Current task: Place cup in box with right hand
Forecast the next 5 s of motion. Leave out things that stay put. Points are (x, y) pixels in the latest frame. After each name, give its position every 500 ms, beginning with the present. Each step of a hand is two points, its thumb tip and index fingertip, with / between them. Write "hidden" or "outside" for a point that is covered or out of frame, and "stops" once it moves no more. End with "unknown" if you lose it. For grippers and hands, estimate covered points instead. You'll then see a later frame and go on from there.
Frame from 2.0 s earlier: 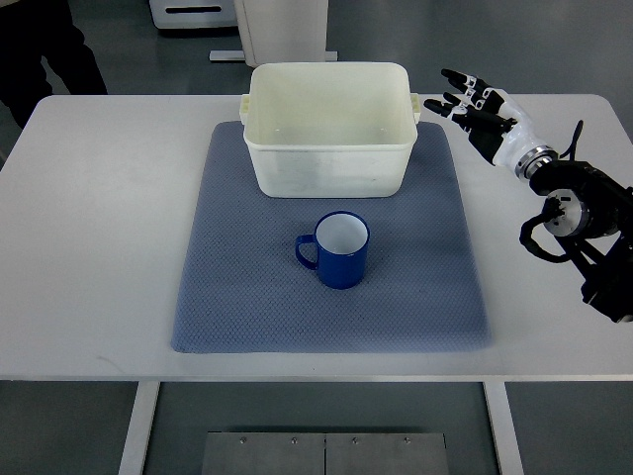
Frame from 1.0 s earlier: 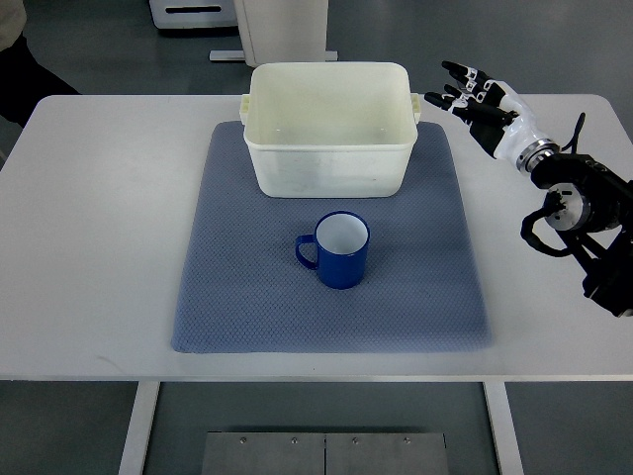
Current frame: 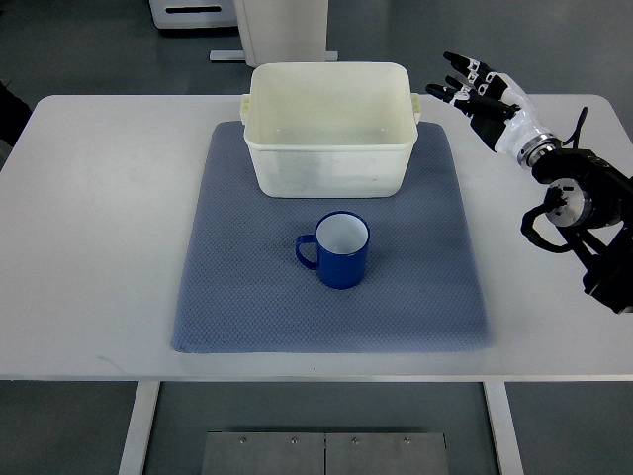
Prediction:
right hand (robot): (426, 88)/(444, 54) (391, 80)/(404, 35) (346, 89)/(351, 32) (292, 161)/(282, 89) (286, 213)/(271, 134) (311, 224)/(301, 150) (322, 229)/(315, 157) (327, 235)/(322, 167) (330, 241)/(327, 174) (329, 249)/(325, 182) (328, 256)/(323, 190)

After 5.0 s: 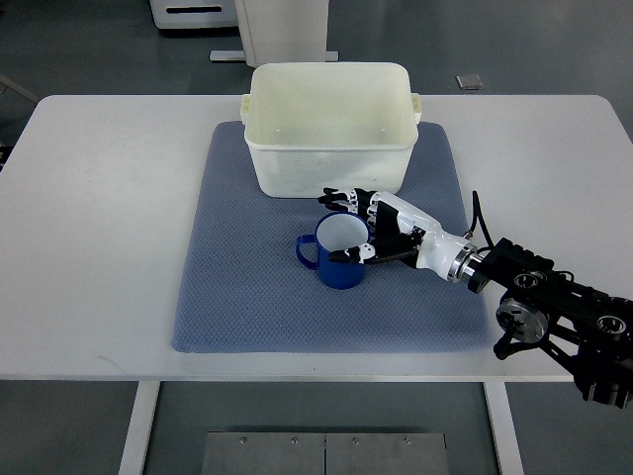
blue mug: (338, 249) (338, 249) (338, 249) (338, 247) (350, 204) (370, 137) (375, 82) (356, 66) (361, 80) (356, 98) (343, 126)
right hand (robot): (328, 256)/(323, 190) (328, 261)/(325, 197) (328, 268)/(325, 205) (326, 260)/(328, 210) (337, 211)/(344, 168) (356, 143)/(367, 99) (358, 85)/(373, 42) (335, 65)/(353, 27) (338, 76)/(357, 43) (335, 91)/(354, 54) (331, 95)/(348, 50)

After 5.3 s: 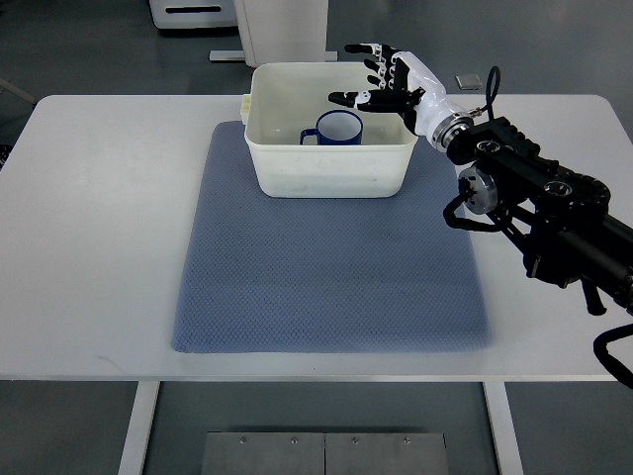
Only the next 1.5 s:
right hand (robot): (329, 97)/(345, 47) (405, 72)/(420, 32) (457, 79)/(472, 47) (461, 100)/(477, 74)

